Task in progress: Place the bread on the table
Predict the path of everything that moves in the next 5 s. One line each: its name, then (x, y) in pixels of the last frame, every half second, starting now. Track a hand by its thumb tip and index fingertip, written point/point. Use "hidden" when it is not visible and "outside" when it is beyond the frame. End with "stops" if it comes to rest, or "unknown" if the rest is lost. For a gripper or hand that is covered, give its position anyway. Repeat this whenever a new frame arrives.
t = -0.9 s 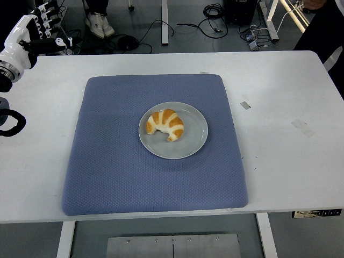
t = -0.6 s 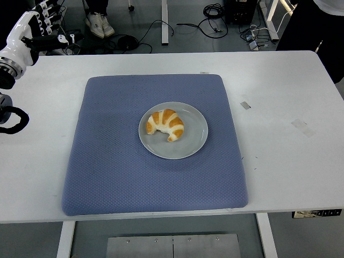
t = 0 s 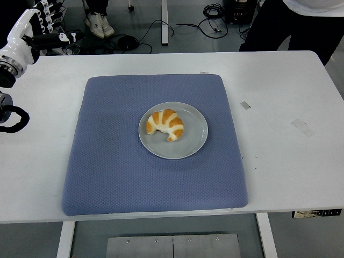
striped croissant bread: (165, 124) (165, 124) (165, 124) (165, 124) (165, 124) (165, 124) (165, 124) (165, 124) (165, 124) (165, 125) (164, 131)
white and black robot hand: (85, 35)/(63, 14) (86, 35)/(64, 14) (98, 41)/(78, 10) (129, 61)/(117, 17) (161, 92)/(161, 44) (167, 116)/(173, 71) (166, 130)/(179, 89) (164, 134)/(179, 96) (161, 137)/(178, 102) (161, 139)/(179, 110) (165, 142)/(180, 122)

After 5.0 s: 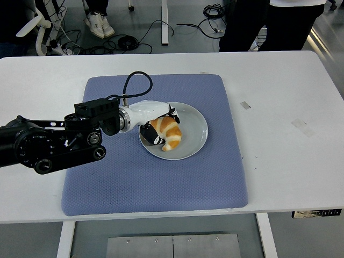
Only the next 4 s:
striped croissant bread: (164, 132) (162, 129) (149, 115) (114, 104) (98, 109) (102, 110) (107, 109) stops
white and black robot hand: (165, 142)/(180, 123) (165, 137)/(178, 119) (152, 123)/(164, 105) (118, 112)/(128, 93) (102, 116)/(111, 98) (106, 118)/(114, 97) (107, 118)/(116, 82) (109, 71)/(105, 33) (89, 35)/(72, 6)

